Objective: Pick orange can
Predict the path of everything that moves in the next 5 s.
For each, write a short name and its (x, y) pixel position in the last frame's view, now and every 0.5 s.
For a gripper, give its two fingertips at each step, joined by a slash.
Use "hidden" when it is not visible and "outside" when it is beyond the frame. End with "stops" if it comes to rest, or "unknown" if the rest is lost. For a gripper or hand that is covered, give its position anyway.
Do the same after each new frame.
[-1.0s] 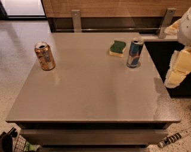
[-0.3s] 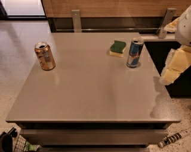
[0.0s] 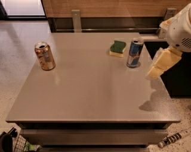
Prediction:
robot gripper: (148, 77)/(160, 26) (135, 71)/(151, 22) (118, 59)/(138, 13) (110, 61)/(129, 17) (101, 62)/(120, 21) (89, 64)/(108, 26) (75, 66)/(93, 33) (62, 68)/(80, 38) (50, 68)/(69, 40) (41, 69)/(61, 41) (36, 69)/(54, 44)

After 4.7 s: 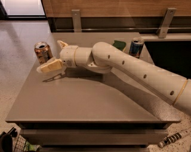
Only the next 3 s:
orange can: (45, 56) (45, 56) (43, 57) (42, 58) (41, 58) (39, 56) (35, 48)
robot gripper: (38, 70)/(58, 42) (34, 69)/(52, 45) (33, 64)/(45, 50) (33, 62)/(43, 51) (32, 62)/(42, 51) (30, 59)/(41, 48) (26, 53)/(37, 40)

